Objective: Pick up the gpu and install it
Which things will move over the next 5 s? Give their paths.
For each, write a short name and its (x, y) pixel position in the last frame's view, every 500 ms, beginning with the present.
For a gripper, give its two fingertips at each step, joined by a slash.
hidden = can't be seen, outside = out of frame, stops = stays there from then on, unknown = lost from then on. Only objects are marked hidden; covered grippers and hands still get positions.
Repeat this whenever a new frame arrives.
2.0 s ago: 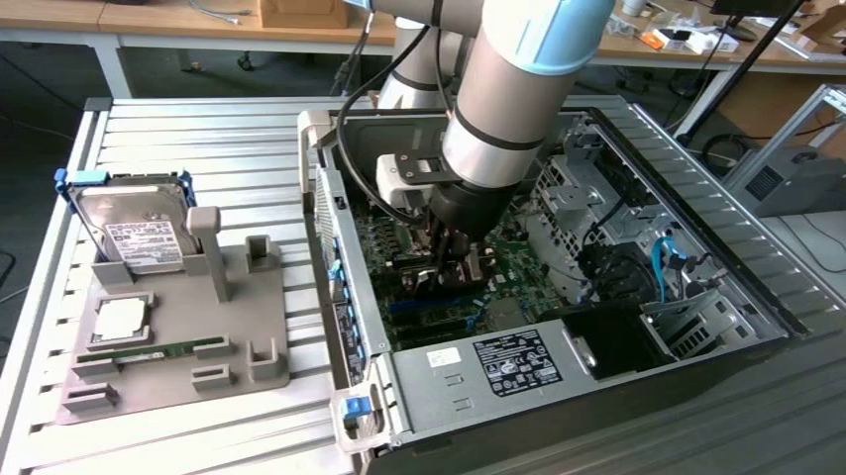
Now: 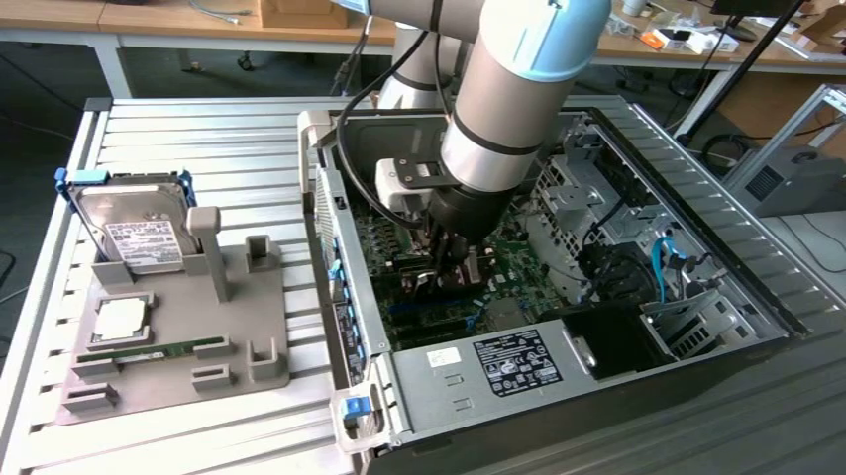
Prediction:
robot gripper: (442, 285)/(440, 277) (442, 285)/(440, 277) (442, 286)/(440, 278) (442, 287)/(440, 279) (442, 287)/(440, 280) (442, 290)/(440, 274) (443, 293)/(439, 269) (445, 285)/(440, 259) (448, 274)/(443, 246) (451, 263)/(446, 236) (460, 259)/(454, 232)

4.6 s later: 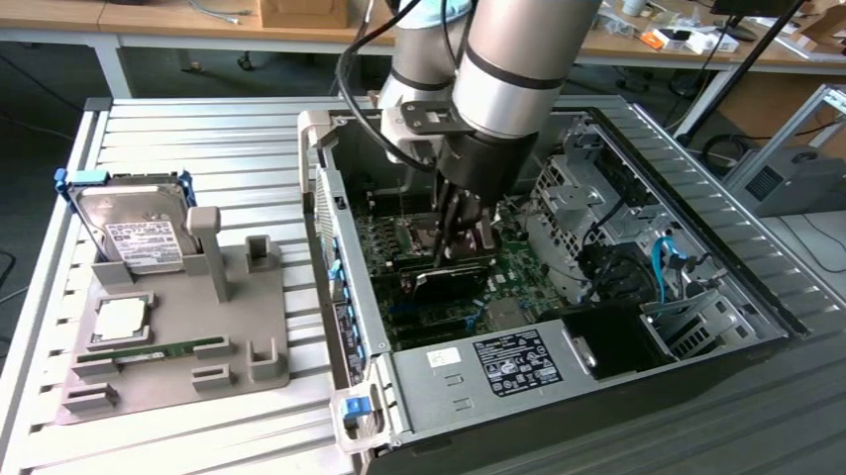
robot gripper: (452, 261)/(447, 234) (463, 258)/(457, 232) (479, 255)/(472, 229) (495, 253)/(487, 227) (500, 252)/(492, 226) (499, 252)/(491, 226) (498, 252)/(490, 226) (496, 252)/(488, 227) (484, 250)/(478, 229) (465, 245)/(461, 232) (443, 250)/(441, 241)

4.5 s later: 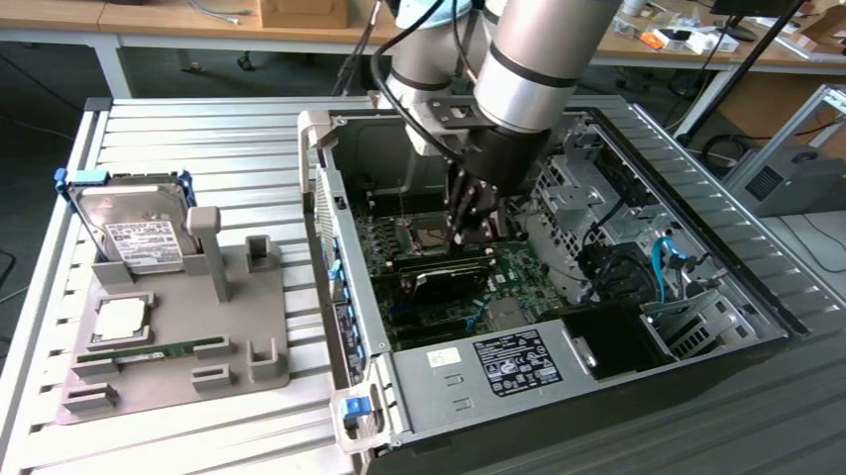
robot gripper: (465, 245)/(461, 232) (443, 250)/(441, 241) (431, 254)/(429, 247) (426, 259)/(424, 251) (424, 262)/(423, 254) (422, 266)/(421, 258) (420, 269)/(419, 261) (418, 273)/(417, 265) (416, 275)/(415, 267) stops

